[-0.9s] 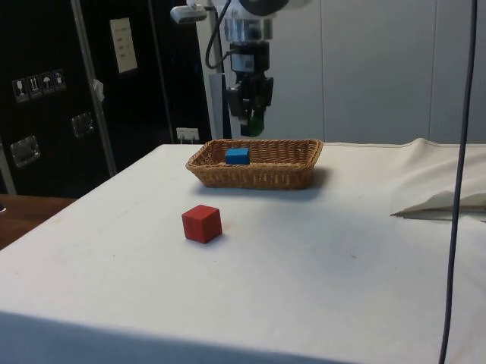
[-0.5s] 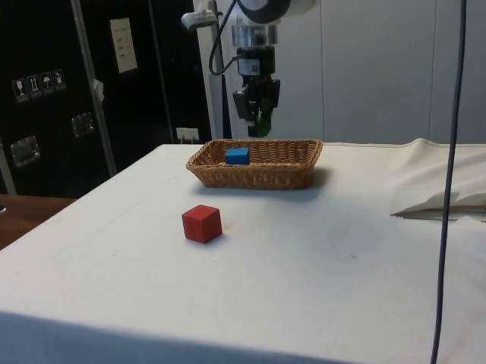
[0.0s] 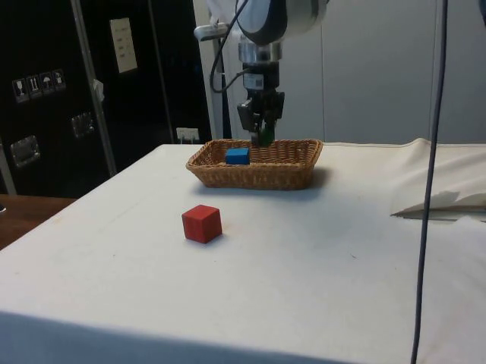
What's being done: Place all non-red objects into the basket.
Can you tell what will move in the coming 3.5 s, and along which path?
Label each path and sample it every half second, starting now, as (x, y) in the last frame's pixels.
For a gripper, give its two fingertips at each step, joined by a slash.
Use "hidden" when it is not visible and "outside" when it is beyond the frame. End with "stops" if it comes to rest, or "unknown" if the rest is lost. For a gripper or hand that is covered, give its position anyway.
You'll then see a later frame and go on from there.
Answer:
green ball-shaped fruit: (265, 138) (271, 143) (277, 147) (278, 153) (278, 159) stops
robot gripper: (258, 146)/(270, 139) (265, 151)/(276, 143) (271, 156)/(283, 148) (262, 152)/(279, 143) (253, 148)/(276, 138) (241, 145)/(267, 135) (229, 143)/(254, 133) (217, 140)/(242, 130)

